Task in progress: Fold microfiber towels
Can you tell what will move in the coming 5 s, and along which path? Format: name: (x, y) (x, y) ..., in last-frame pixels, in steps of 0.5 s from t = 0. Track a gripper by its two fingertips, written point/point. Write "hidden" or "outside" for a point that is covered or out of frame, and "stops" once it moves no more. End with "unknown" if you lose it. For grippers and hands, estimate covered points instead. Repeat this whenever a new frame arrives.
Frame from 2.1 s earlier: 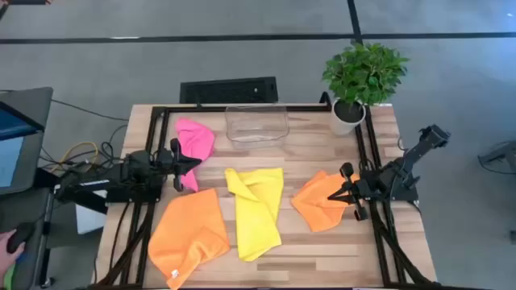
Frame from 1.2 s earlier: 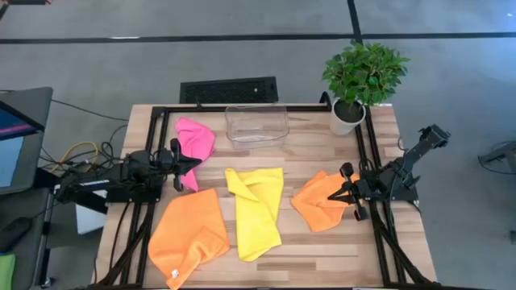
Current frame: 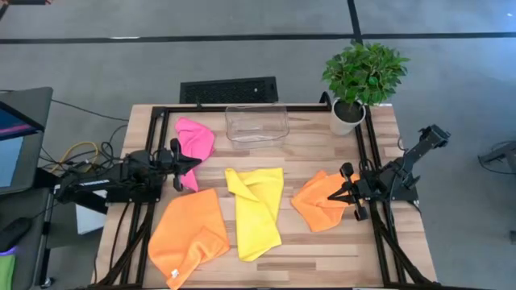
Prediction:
robot's left gripper: (202, 161)/(202, 161) (199, 151)/(199, 151) (200, 144)/(200, 144) (215, 175)/(215, 175) (214, 188)/(214, 188) (215, 189)/(215, 189) (217, 188)/(217, 188) (218, 178)/(218, 178) (217, 171)/(219, 174) (217, 170)/(220, 175) (217, 174)/(220, 179)
robot's right gripper: (328, 199)/(328, 197) (328, 199)/(328, 197) (328, 199)/(328, 197) (328, 199)/(328, 197) (328, 198)/(328, 196) (328, 198)/(328, 196) (327, 178)/(327, 178) (316, 173)/(316, 173) (304, 176)/(306, 170) (284, 172)/(289, 166) (275, 173)/(279, 168)

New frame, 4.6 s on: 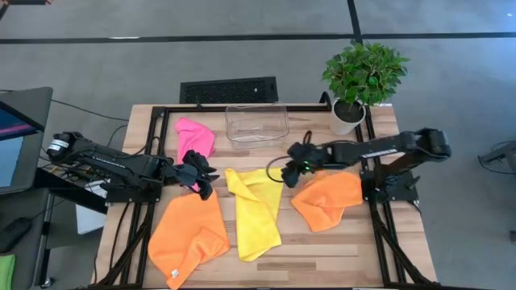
robot's left gripper: (217, 171)/(220, 176) (217, 174)/(220, 179) (217, 174)/(220, 179) (217, 174)/(220, 179) (217, 174)/(220, 179) (217, 175)/(219, 181) (218, 172)/(221, 177) (229, 170)/(231, 175) (229, 166)/(231, 171) stops
robot's right gripper: (281, 171)/(286, 165) (275, 174)/(280, 168) (278, 168)/(284, 162) (279, 169)/(284, 163) (279, 171)/(284, 166) (280, 171)/(283, 167) (277, 170)/(277, 169) (276, 170)/(276, 170) (276, 170)/(276, 170) (276, 170)/(277, 170) (278, 165)/(278, 165)

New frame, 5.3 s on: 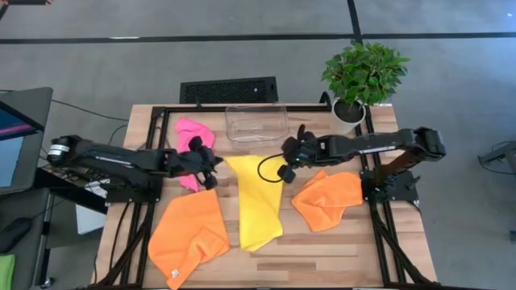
yellow microfiber towel: (259, 198) (261, 174) (263, 163) (264, 165) (262, 153) (265, 143) (263, 162) (261, 184) (258, 194) (257, 194) (257, 190)
robot's left gripper: (223, 159)/(223, 160) (217, 145)/(217, 145) (229, 150)/(229, 150) (216, 153)/(216, 153) (220, 122)/(220, 122) (222, 123)/(222, 123) (220, 153)/(220, 153) (223, 190)/(223, 190) (219, 213)/(219, 213) (218, 205)/(218, 205) (223, 182)/(223, 182)
robot's right gripper: (284, 156)/(284, 156) (293, 143)/(293, 142) (299, 134)/(299, 134) (303, 130)/(304, 129) (311, 124)/(311, 124) (313, 122)/(313, 122) (311, 154)/(311, 153) (302, 190)/(302, 190) (294, 213)/(294, 212) (290, 202)/(290, 201) (292, 177)/(292, 177)

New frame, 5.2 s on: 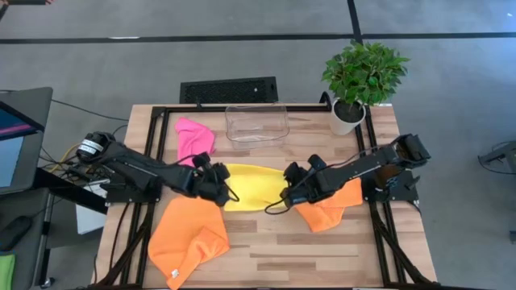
yellow microfiber towel: (256, 188) (257, 186) (256, 185) (255, 184) (255, 184) (255, 184) (255, 185) (255, 184) (258, 184) (265, 183) (273, 182)
robot's left gripper: (224, 173)/(224, 173) (224, 167)/(224, 167) (222, 160)/(225, 165) (224, 184)/(225, 191) (228, 203)/(228, 211) (225, 200)/(225, 207) (230, 204)/(230, 210) (226, 201)/(226, 202) (246, 194)/(246, 194) (265, 189)/(265, 189) (286, 191)/(286, 191)
robot's right gripper: (293, 172)/(293, 172) (294, 167)/(295, 166) (293, 167)/(297, 162) (289, 189)/(292, 180) (286, 200)/(288, 191) (285, 202)/(286, 193) (284, 201)/(285, 193) (283, 195)/(285, 187) (287, 190)/(289, 182) (291, 189)/(293, 180) (295, 191)/(297, 182)

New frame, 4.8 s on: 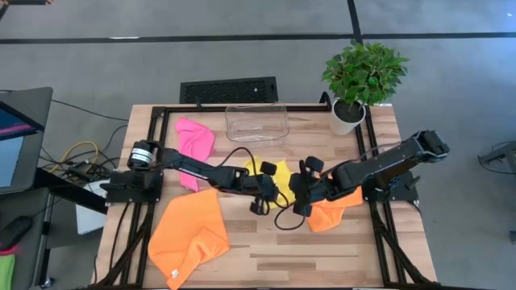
robot's left gripper: (278, 191)/(278, 191) (290, 190)/(290, 190) (290, 187)/(289, 191) (286, 183)/(284, 192) (262, 183)/(259, 191) (258, 177)/(257, 185) (256, 183)/(255, 192) (261, 165)/(260, 173) (254, 163)/(257, 171) (256, 166)/(259, 173) (255, 161)/(259, 168)
robot's right gripper: (292, 189)/(294, 181) (299, 191)/(301, 183) (299, 192)/(301, 183) (300, 192)/(302, 183) (300, 193)/(302, 184) (296, 200)/(297, 191) (292, 203)/(291, 194) stops

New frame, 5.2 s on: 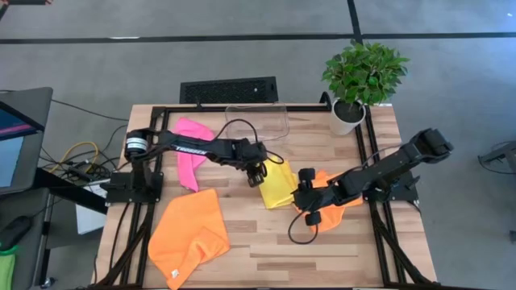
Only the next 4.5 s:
robot's left gripper: (257, 162)/(260, 170) (257, 167)/(260, 175) (257, 168)/(259, 176) (256, 168)/(258, 176) (255, 172)/(258, 179) (256, 170)/(260, 176) (259, 174)/(264, 178) (259, 172)/(264, 177) (261, 175)/(265, 181) (261, 176)/(264, 182)
robot's right gripper: (293, 201)/(292, 192) (292, 194)/(291, 186) (296, 190)/(296, 190) (297, 196)/(297, 193) (297, 198)/(297, 190) (294, 204)/(292, 191) (294, 206)/(292, 194) (293, 207)/(292, 194) (284, 209)/(282, 198) (284, 207)/(281, 196)

